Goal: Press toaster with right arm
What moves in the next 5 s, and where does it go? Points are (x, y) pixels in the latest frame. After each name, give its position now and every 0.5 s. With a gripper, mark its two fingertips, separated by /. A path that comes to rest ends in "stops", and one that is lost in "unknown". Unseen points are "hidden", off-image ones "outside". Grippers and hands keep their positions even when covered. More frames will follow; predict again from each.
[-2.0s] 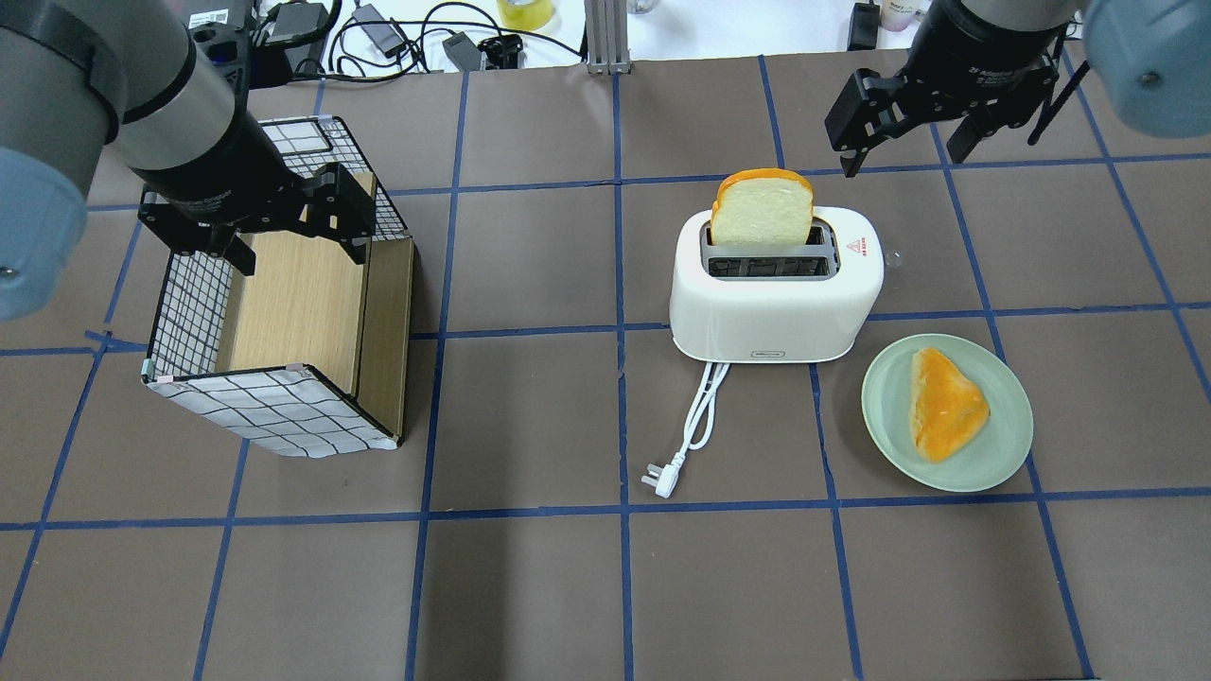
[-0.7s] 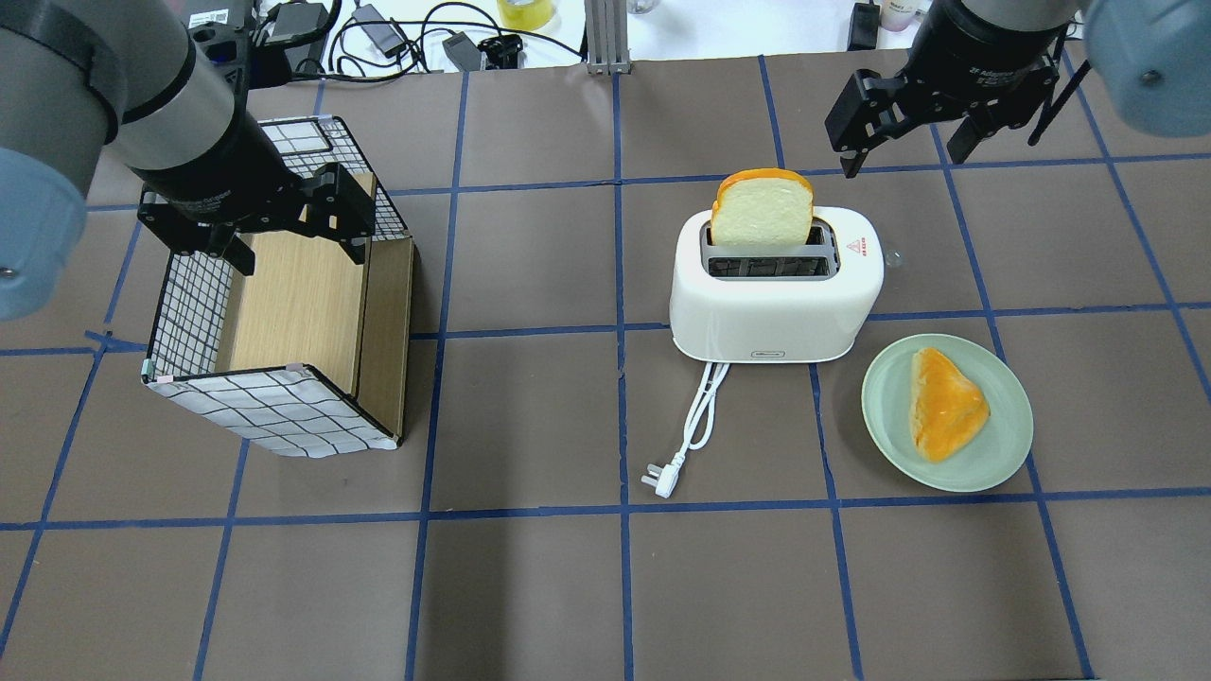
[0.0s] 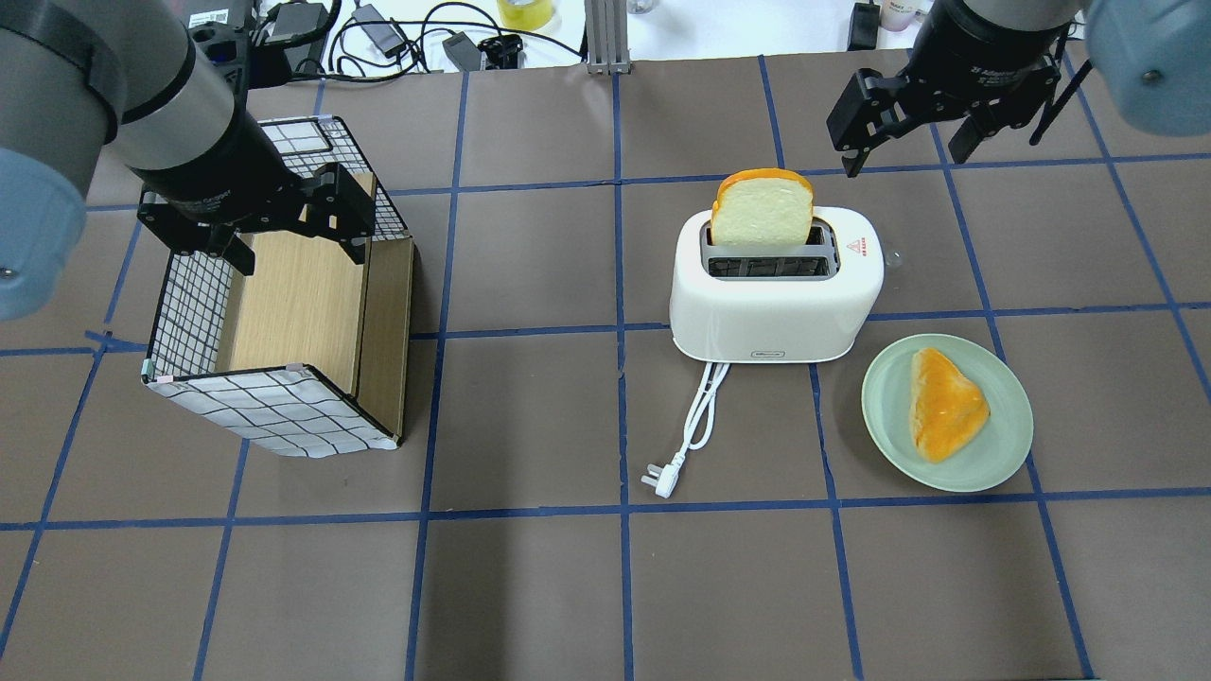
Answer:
robot's right gripper: (852, 167)/(952, 155) (875, 165)/(975, 153) (962, 159)/(1052, 142) (988, 160)/(1057, 149) (986, 179)/(1006, 179) (951, 211)/(951, 211) (952, 213)/(952, 213) (959, 215)/(959, 215) (932, 236)/(932, 236) (901, 224)/(901, 224) (897, 228)/(897, 228)

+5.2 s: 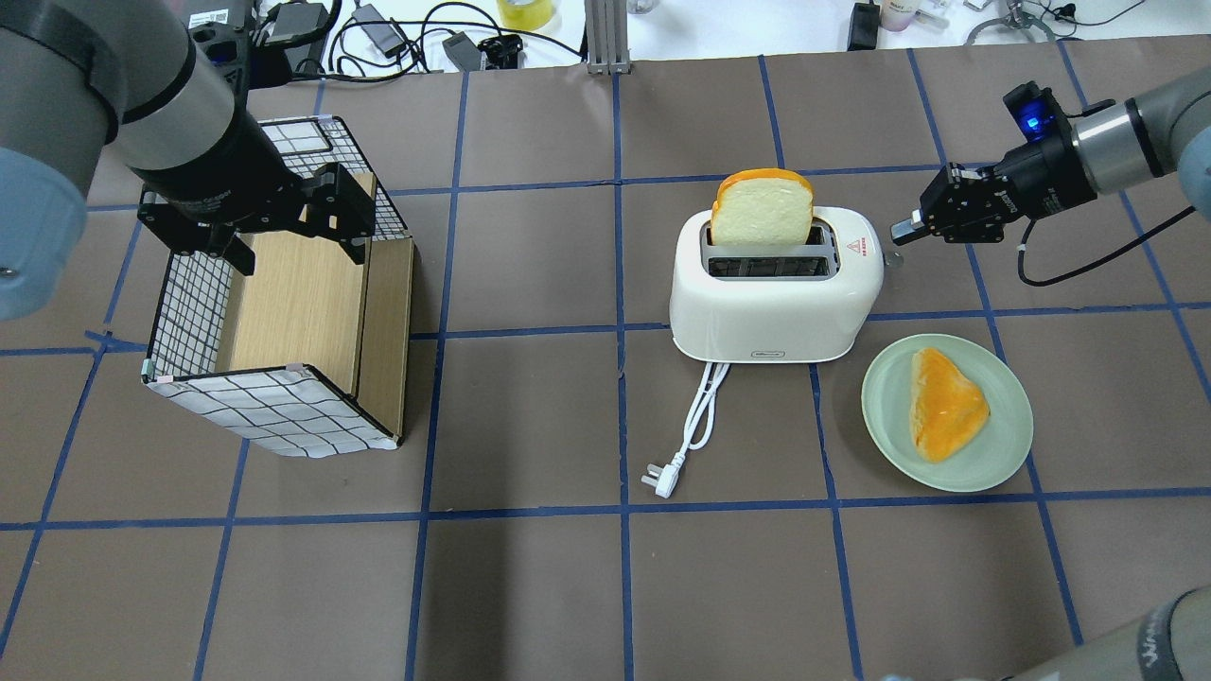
bread slice with orange crust: (763, 212) (763, 212) (763, 212) (763, 214) (769, 227) (777, 238) (788, 236) (798, 234) (778, 207) stops
robot's right gripper: (895, 233)/(895, 233) (898, 236)/(898, 236) (893, 247)/(893, 247) (889, 251)/(889, 251) (888, 266)/(888, 266) (889, 284)/(889, 284) (891, 298)/(891, 298) (900, 290)/(900, 290) (922, 255)/(922, 255) (977, 216)/(977, 216) (1039, 186)/(1058, 189)

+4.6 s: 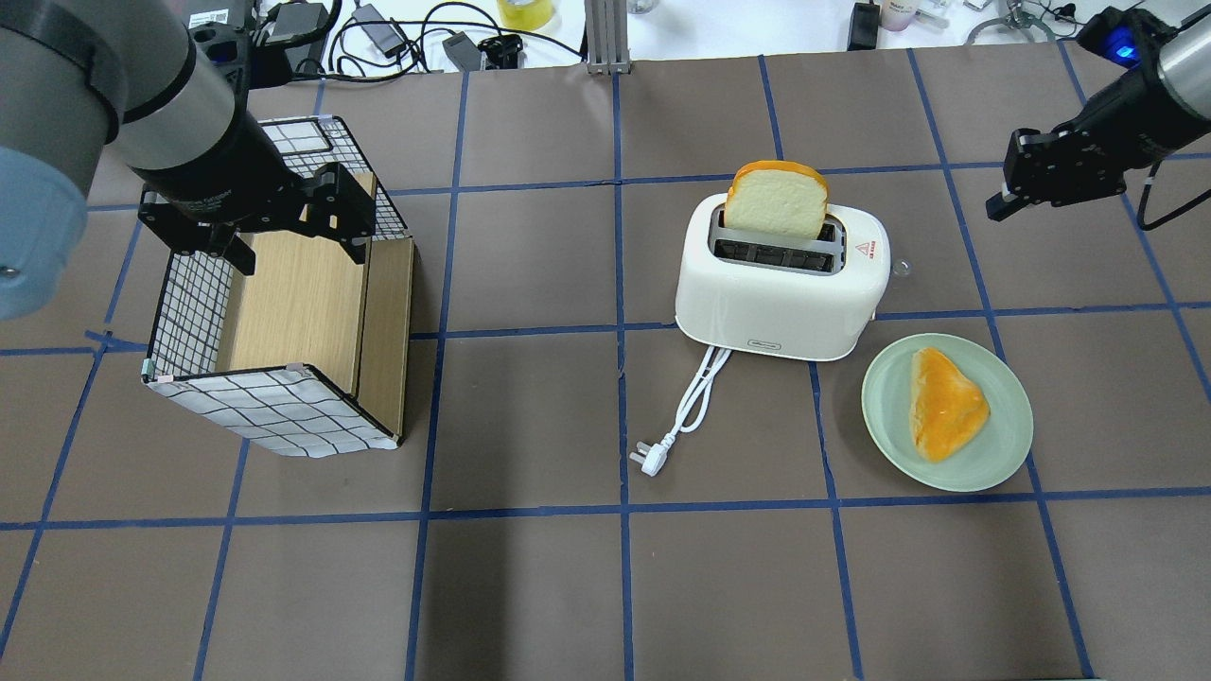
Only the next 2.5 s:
robot's right gripper: (991, 211)/(991, 211) (1045, 177)/(1081, 183) (1018, 165)/(1114, 172) (905, 170)/(1009, 178) (839, 186)/(942, 187) (834, 191)/(935, 186)

